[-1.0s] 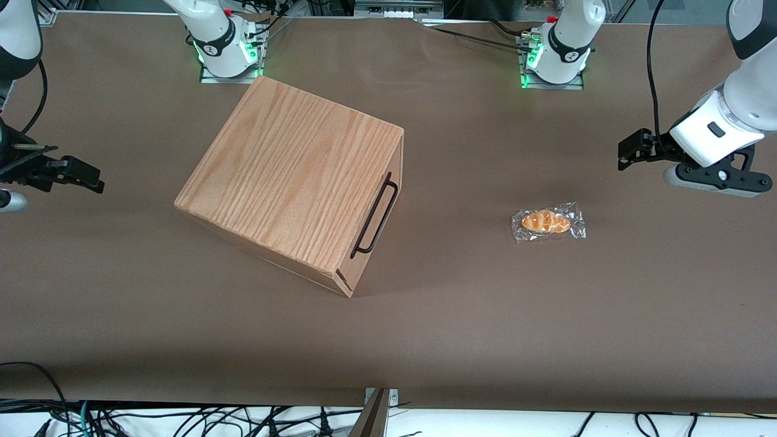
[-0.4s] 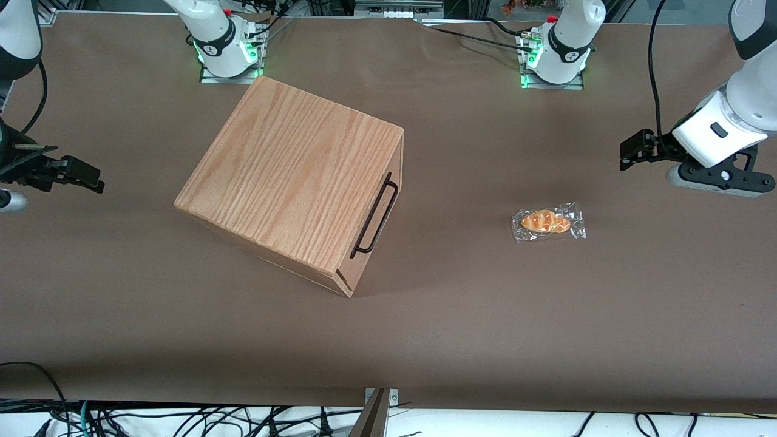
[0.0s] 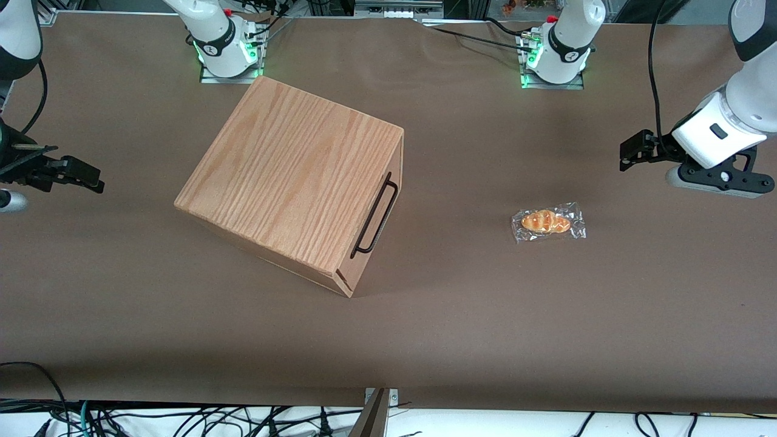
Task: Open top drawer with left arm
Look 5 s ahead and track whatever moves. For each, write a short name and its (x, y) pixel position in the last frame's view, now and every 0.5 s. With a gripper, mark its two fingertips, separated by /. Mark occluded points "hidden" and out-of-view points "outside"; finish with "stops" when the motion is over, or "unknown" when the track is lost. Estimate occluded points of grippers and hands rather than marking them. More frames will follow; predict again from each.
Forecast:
wooden top drawer: (314, 193) (314, 193) (314, 193) (314, 193) (314, 193) (314, 193) (314, 193) (326, 198) (354, 209) (390, 224) (406, 230)
gripper: (623, 167)/(672, 174) (628, 168)/(677, 174) (579, 163)/(621, 174) (478, 191)/(517, 211) (398, 214)/(435, 233) (375, 220)/(409, 239) (373, 220)/(406, 238) (382, 223)/(416, 242) (421, 238)/(456, 255) (462, 256)/(497, 272) (472, 258)/(506, 274)

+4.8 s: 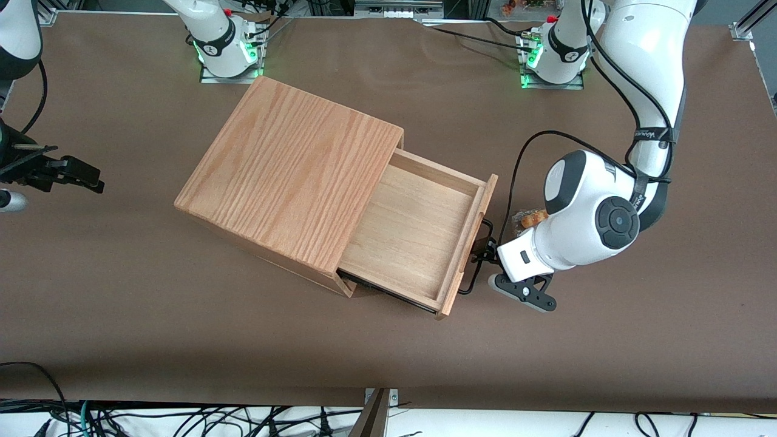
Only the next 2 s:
gripper: (474, 260)/(508, 276) (475, 248)/(508, 263) (503, 218)/(538, 235) (582, 203)/(629, 218) (631, 204)/(681, 213)

